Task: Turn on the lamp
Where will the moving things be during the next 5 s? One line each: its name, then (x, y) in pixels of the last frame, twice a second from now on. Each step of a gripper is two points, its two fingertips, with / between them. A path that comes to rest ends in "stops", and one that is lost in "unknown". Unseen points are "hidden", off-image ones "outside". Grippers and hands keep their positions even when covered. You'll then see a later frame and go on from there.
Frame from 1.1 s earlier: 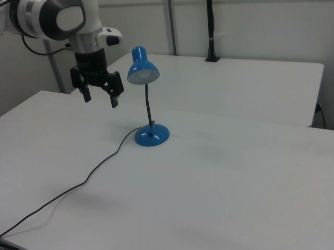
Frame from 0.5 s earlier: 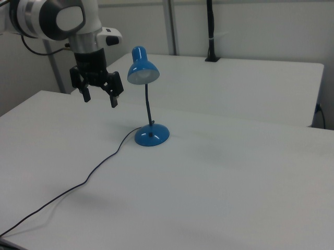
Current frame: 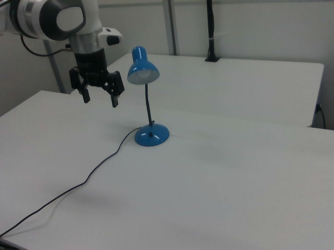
gripper: (115, 105)/(89, 102) (132, 112)/(104, 113) (145, 127)/(133, 127) (147, 127)/(147, 127) (150, 125)/(150, 125) (150, 127)/(150, 127) (151, 130)/(151, 130) (151, 131)/(151, 131) (151, 131)/(151, 131) (151, 131)/(151, 131) (144, 139)/(139, 139)

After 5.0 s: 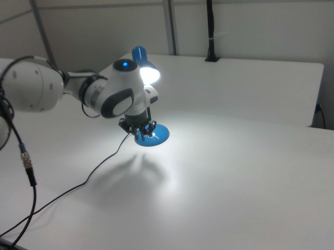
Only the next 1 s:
gripper: (143, 139)/(139, 139) (140, 133)/(114, 130) (120, 115)/(96, 110)

